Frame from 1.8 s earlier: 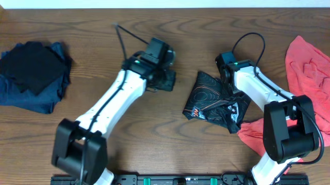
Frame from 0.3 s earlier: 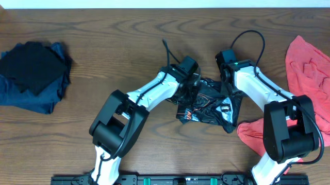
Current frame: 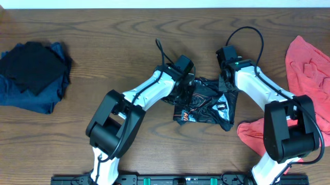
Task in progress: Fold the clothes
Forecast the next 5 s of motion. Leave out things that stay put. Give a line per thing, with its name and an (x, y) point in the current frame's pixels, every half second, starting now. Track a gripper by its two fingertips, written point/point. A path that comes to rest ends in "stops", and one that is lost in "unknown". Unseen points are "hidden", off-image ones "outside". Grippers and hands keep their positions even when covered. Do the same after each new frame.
black patterned shirt: (206, 102) (204, 102) (204, 102) (207, 102) (213, 103) (217, 103) (218, 103) (217, 101) (216, 94) (214, 91) (214, 91)
robot's left gripper: (183, 103)/(188, 105) (171, 68)/(193, 74) (172, 62)/(193, 68) (173, 79)/(188, 84) (174, 92)/(178, 93) (170, 100)/(174, 101) (178, 75)/(192, 82) (187, 88)/(200, 96) (182, 109)/(186, 110) (172, 89)/(191, 96) (184, 61)/(199, 74)
robot's right gripper: (233, 86)/(235, 86) (226, 84)/(232, 84) (211, 108)/(216, 107) (220, 114)/(220, 114) (234, 112)/(234, 112) (238, 95)/(240, 95) (238, 101)/(241, 101) (233, 112)/(235, 113) (233, 91)/(235, 91) (231, 88)/(236, 88) (242, 73)/(254, 72)

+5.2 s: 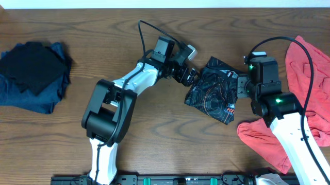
black patterned shirt: (214, 91) (214, 91) (216, 94) (211, 83) (200, 65) (195, 59) (195, 59) (193, 57) (192, 57) (196, 63) (201, 73)
robot's left gripper: (188, 66)/(202, 78) (202, 68)/(213, 81) (211, 75)/(218, 81) (209, 67)/(210, 67) (187, 32)/(187, 32) (184, 44)/(184, 45) (175, 33)/(187, 40) (159, 54)/(175, 55) (161, 57)/(177, 60) (162, 54)/(179, 59) (156, 77)/(174, 78)
robot's right gripper: (242, 78)/(254, 77) (243, 82)/(254, 82) (243, 83)/(254, 83) (243, 85)/(253, 85) (244, 85)/(253, 85) (244, 85)/(253, 85) (237, 80)/(246, 80) (220, 56)/(230, 56) (213, 63)/(224, 63) (218, 73)/(221, 73) (225, 103)/(227, 103)

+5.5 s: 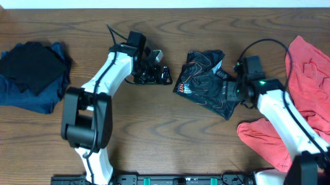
black patterned shirt: (206, 84) (206, 85) (207, 85) (211, 90) (214, 93) (216, 94) (216, 94) (219, 96) (225, 100) (231, 103) (233, 105)
robot's left gripper: (154, 82)/(172, 83) (154, 79)/(172, 81) (152, 79)/(171, 81) (152, 80)/(171, 81) (152, 80)/(171, 82) (152, 80)/(171, 82) (152, 80)/(171, 82) (152, 80)/(171, 82) (152, 80)/(171, 82) (164, 82)/(182, 86) (177, 80)/(195, 85)
robot's right gripper: (224, 92)/(244, 94) (219, 87)/(232, 89) (220, 90)/(220, 90) (230, 111)/(230, 111) (235, 92)/(242, 94) (228, 82)/(232, 84) (224, 75)/(227, 77) (232, 89)/(232, 89) (261, 111)/(261, 111) (260, 118)/(261, 118) (255, 119)/(256, 119)

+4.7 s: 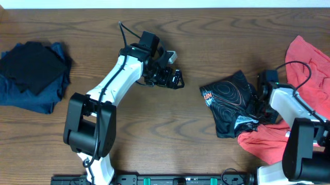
black patterned shirt: (233, 105) (232, 105) (232, 105) (232, 105) (233, 104) (231, 103) (214, 90) (173, 70) (119, 57) (62, 50) (34, 55)
robot's left gripper: (166, 82)/(185, 86) (185, 81)/(202, 87) (196, 85)/(211, 92) (208, 91)/(219, 98) (209, 86)/(221, 94) (217, 89)/(217, 89) (201, 68)/(202, 69) (158, 50)/(158, 50) (102, 47)/(102, 47) (23, 28)/(23, 27) outside
robot's right gripper: (258, 119)/(258, 119) (255, 119)/(256, 120) (255, 119)/(256, 120) (255, 120)/(257, 120) (255, 120)/(256, 121) (255, 121)/(256, 121) (252, 116)/(257, 118) (260, 102)/(269, 106) (261, 106)/(269, 109) stops

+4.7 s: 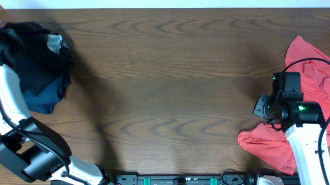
black patterned shirt: (39, 49) (34, 57) (34, 59) stops
robot's left gripper: (5, 37)/(6, 37) outside outside/(15, 61) (43, 53)/(62, 41) (96, 81)/(121, 78) (85, 84)/(114, 83) (79, 87)/(110, 86) stops
robot's right gripper: (261, 106)/(269, 109) (261, 106)/(269, 109) (262, 99)/(270, 102) (246, 80)/(260, 83) (236, 81)/(261, 84) (260, 81)/(290, 88) (261, 105)/(292, 112) (261, 112)/(292, 119) (261, 108)/(291, 113) (247, 102)/(275, 104) (247, 102)/(274, 104)

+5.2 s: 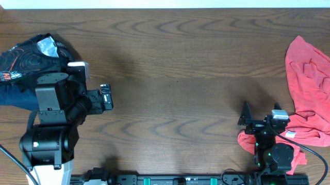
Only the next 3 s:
robot's left gripper: (79, 87)/(110, 86) (78, 99)/(110, 99) (90, 112)/(118, 112) (89, 101)/(118, 102) (90, 101)/(118, 102) (91, 104)/(118, 105) (91, 104)/(118, 105)

